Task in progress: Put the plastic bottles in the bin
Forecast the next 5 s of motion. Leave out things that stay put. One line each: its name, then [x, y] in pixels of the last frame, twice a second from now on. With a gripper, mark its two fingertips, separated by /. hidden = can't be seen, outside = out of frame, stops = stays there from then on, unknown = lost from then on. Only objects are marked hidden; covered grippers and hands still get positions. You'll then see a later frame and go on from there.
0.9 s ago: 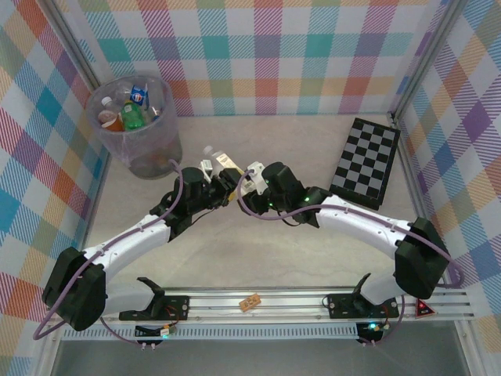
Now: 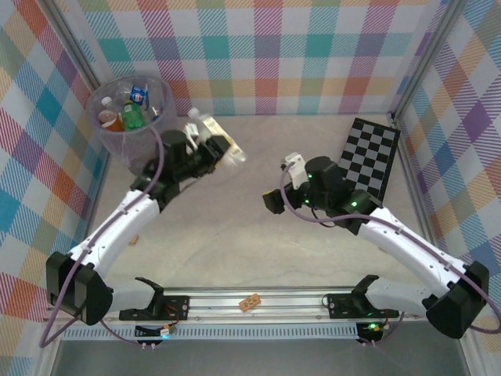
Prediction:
clear bottle with yellow label: [220, 139] [136, 89] [114, 89] [125, 97] [123, 102] [127, 102] [133, 97] [139, 93] stops
robot's left gripper: [223, 153]/[229, 143] [140, 98]/[143, 86] [118, 106]/[123, 93] [112, 114]/[124, 95] [93, 97]/[103, 81] [137, 91]/[146, 80] [132, 99]/[140, 85] [122, 97]/[135, 82] [143, 158]/[166, 150] [151, 191]/[177, 185] [154, 197]/[181, 193]
robot's right gripper: [265, 195]/[289, 179] [273, 212]/[296, 198] [274, 217]/[297, 203] [272, 218]/[295, 205] [270, 220]/[293, 208] [270, 220]/[292, 208] [270, 220]/[292, 207] [271, 211]/[295, 199] [292, 186]/[320, 179] [317, 191]/[345, 189] [327, 197]/[355, 196]

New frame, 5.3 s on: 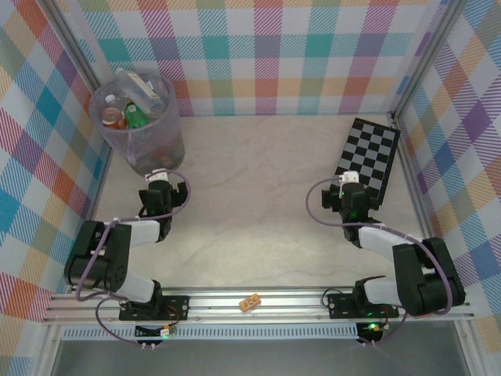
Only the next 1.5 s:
robot's right gripper: [330, 190]/[358, 189] [335, 181]/[362, 182] stops

